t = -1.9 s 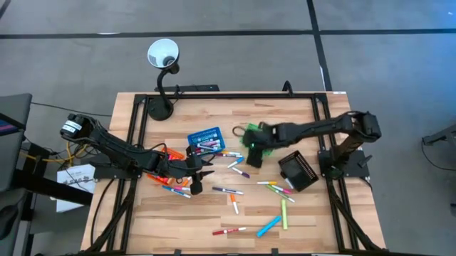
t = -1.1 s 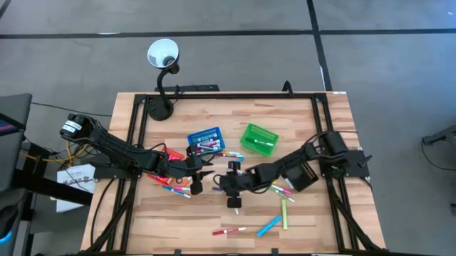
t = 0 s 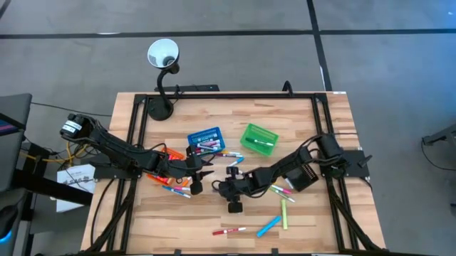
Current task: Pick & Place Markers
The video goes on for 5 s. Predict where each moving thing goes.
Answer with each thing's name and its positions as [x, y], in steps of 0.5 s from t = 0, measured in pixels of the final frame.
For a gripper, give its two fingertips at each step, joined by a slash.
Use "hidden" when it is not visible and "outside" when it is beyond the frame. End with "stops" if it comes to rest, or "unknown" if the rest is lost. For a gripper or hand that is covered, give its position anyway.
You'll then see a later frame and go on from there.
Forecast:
robot's right gripper: [223, 194]/[222, 187] [222, 189]/[222, 188] [244, 154]/[245, 153] [258, 139]/[259, 138] [256, 139]/[257, 137] [254, 142]/[256, 137] [232, 154]/[234, 145] [226, 159]/[227, 153] [226, 160]/[227, 154] [226, 163]/[227, 159] [226, 165]/[227, 160]

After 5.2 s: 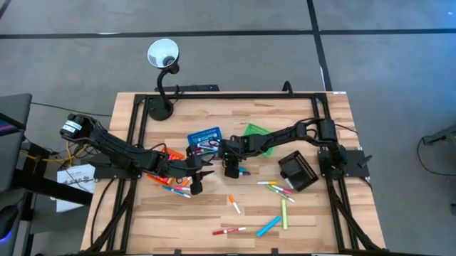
maroon marker with grey barrel: hidden hidden [224, 165] [226, 165] [228, 166] [230, 166] hidden [259, 142] hidden hidden [259, 139]
robot's right gripper: [226, 165]/[227, 160] [223, 165]/[224, 161] [222, 166]/[222, 163] [224, 169]/[225, 164] [219, 168]/[220, 162] [221, 167]/[221, 165] [231, 156]/[231, 155] [247, 138]/[248, 137] [244, 140]/[247, 134] [239, 158]/[241, 150] [240, 182]/[240, 176]

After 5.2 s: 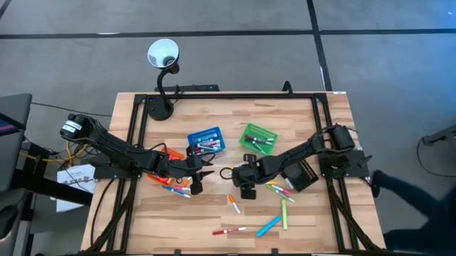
robot's left gripper: [213, 165]/[214, 171] [213, 165]/[214, 171] [213, 165]/[214, 171] [213, 165]/[214, 171] [213, 165]/[214, 171] [213, 165]/[214, 171] [213, 166]/[214, 172] [213, 174]/[214, 180] stops
robot's right gripper: [241, 181]/[242, 175] [238, 175]/[238, 170] [238, 170]/[239, 165] [241, 175]/[240, 167] [241, 179]/[239, 169] [240, 176]/[240, 174] [252, 167]/[253, 166] [283, 162]/[283, 161] [291, 169]/[293, 167] [287, 172]/[292, 166] [253, 171]/[255, 164]

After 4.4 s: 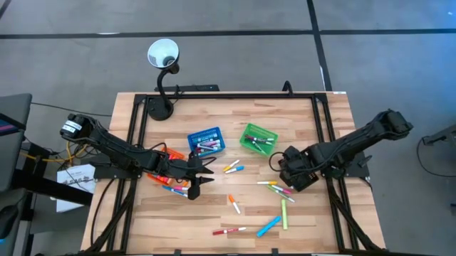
maroon marker with grey barrel: [259, 139] [259, 139] [259, 139] [257, 145] stops
white marker with blue cap: [234, 169] [234, 169] [234, 169] [236, 169] [237, 164] hidden hidden hidden hidden [294, 175] [294, 175]
robot's left gripper: [213, 174]/[214, 179] [213, 174]/[214, 179] [213, 174]/[214, 179] [214, 174]/[214, 179] [213, 174]/[214, 179] [213, 174]/[214, 179] [213, 174]/[214, 179] [213, 174]/[214, 180] [197, 181]/[198, 186] [192, 172]/[194, 179] [188, 168]/[190, 175]
robot's right gripper: [289, 171]/[294, 166] [262, 170]/[265, 163] [238, 173]/[238, 167] [238, 172]/[238, 167] [239, 166]/[239, 164] [279, 165]/[280, 163] [295, 174]/[297, 172] [292, 177]/[296, 172] [260, 173]/[263, 165] [249, 168]/[251, 160] [249, 168]/[251, 160]

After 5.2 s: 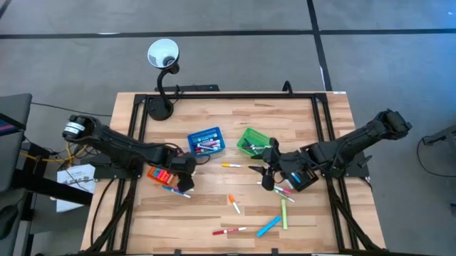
orange-capped marker: [189, 178] hidden hidden hidden [222, 175] [224, 175] [224, 175] [224, 175] hidden hidden hidden
robot's left gripper: [189, 170]/[191, 177] [186, 172]/[189, 178] [191, 176]/[191, 177] [215, 177]/[215, 178] [223, 177]/[223, 178] [226, 176]/[226, 178] stops
robot's right gripper: [249, 166]/[250, 158] [249, 166]/[250, 158] [249, 166]/[250, 159] [233, 175]/[234, 166] [222, 180]/[221, 171] [214, 182]/[214, 175] [215, 180]/[215, 177] [215, 179]/[215, 177] [228, 174]/[228, 172] [298, 173]/[299, 172] [300, 176]/[301, 175]

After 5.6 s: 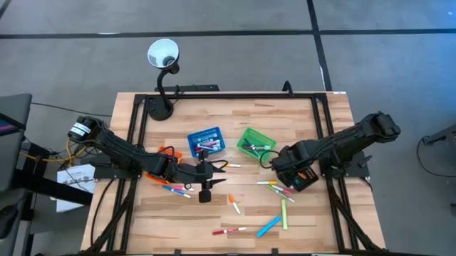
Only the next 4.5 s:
white marker with orange cap: [234, 203] [234, 203] [234, 203] hidden hidden [238, 227] [235, 226] [234, 225] hidden hidden
robot's left gripper: [225, 172]/[226, 179] [222, 181]/[222, 188] [220, 182]/[220, 189] stops
robot's right gripper: [294, 174]/[299, 168] [253, 186]/[255, 179] [233, 202]/[235, 194] [229, 202]/[231, 196] [231, 202]/[232, 195] [242, 216]/[240, 204] [237, 227]/[232, 217] [236, 227]/[230, 219] [231, 217]/[230, 215] [248, 191]/[248, 190]

